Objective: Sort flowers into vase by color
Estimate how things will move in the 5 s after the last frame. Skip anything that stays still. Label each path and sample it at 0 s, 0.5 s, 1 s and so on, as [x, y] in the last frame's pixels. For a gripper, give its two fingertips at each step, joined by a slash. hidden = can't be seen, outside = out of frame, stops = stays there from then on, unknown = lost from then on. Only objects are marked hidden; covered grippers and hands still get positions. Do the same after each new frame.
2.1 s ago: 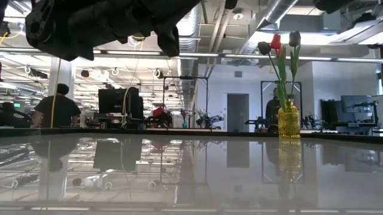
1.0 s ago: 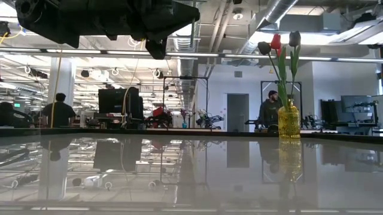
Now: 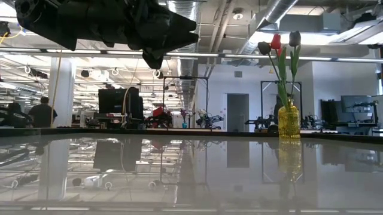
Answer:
robot's left gripper: [198, 36]/[197, 27] [197, 45]/[196, 36] [197, 47]/[196, 37] [190, 42]/[192, 29] [189, 42]/[192, 31] [188, 49]/[191, 38] [186, 59]/[189, 50] stops

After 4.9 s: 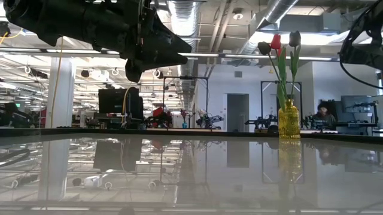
robot's left gripper: [188, 59]/[191, 50] [188, 59]/[191, 50] [188, 59]/[191, 51] [188, 60]/[191, 52] [188, 60]/[191, 52] [188, 59]/[191, 51] [189, 59]/[192, 50] [189, 58]/[192, 50] [191, 60]/[194, 53] [193, 58]/[193, 54] [186, 35]/[185, 30]

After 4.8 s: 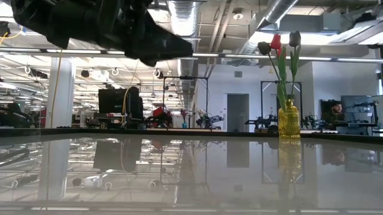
robot's left gripper: [193, 53]/[192, 49] [162, 1]/outside [122, 18]/[117, 10] [108, 42]/[103, 36] [93, 51]/[87, 44] [92, 49]/[84, 44] [97, 57]/[93, 53] stops
robot's right gripper: outside outside [257, 34]/[257, 34] [269, 58]/[269, 58] [273, 67]/[273, 67] [279, 55]/[279, 55] [280, 70]/[279, 70] [284, 88]/[283, 89] stops

